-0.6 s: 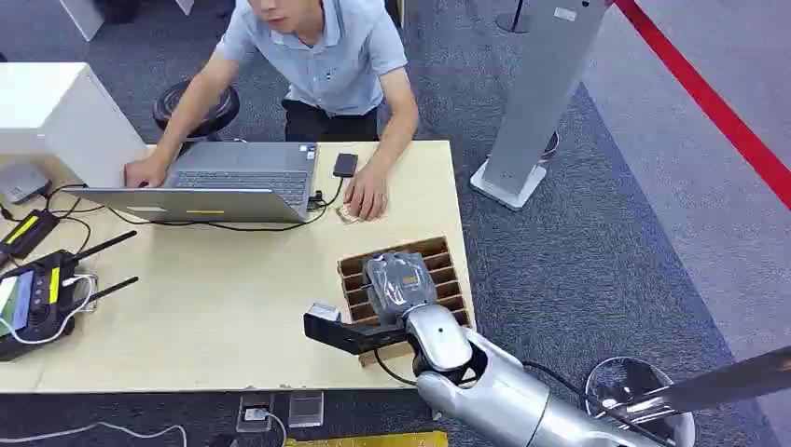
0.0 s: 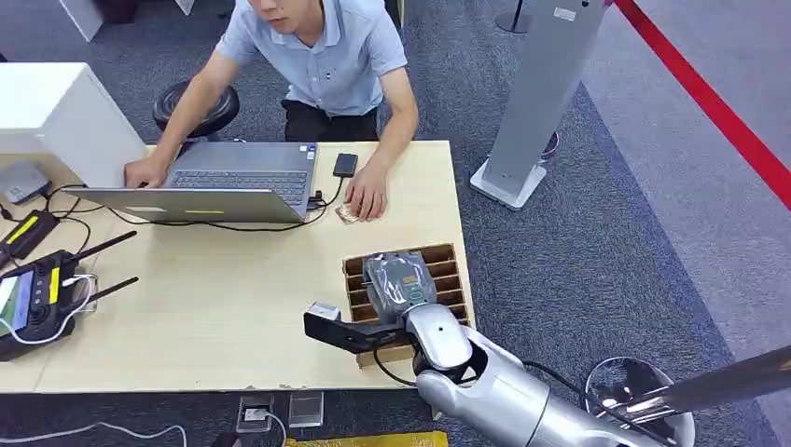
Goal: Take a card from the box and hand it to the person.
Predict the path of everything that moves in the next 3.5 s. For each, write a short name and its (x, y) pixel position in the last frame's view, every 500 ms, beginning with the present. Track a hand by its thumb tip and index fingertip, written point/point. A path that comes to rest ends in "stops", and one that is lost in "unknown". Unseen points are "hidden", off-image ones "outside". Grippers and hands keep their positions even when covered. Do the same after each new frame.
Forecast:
thin printed card: hidden hidden (389, 233) (386, 207) (386, 212) (379, 211) (373, 210) (370, 210)
small stack of patterned cards: (351, 212) (351, 212) (354, 213) (365, 217) (366, 217) (363, 217) stops
robot hand: (377, 285)/(373, 268) (381, 260)/(379, 247) (385, 234)/(384, 225) (387, 211)/(388, 203) (392, 218)/(395, 204) (399, 225)/(420, 185) (406, 233)/(444, 166) (410, 237)/(459, 154)
human hand on the right: (345, 201)/(352, 215) (345, 202)/(352, 215) (347, 202)/(355, 214) (360, 203)/(369, 212) (372, 208)/(377, 222) (364, 204)/(374, 219) (357, 201)/(370, 216) (352, 199)/(368, 215)

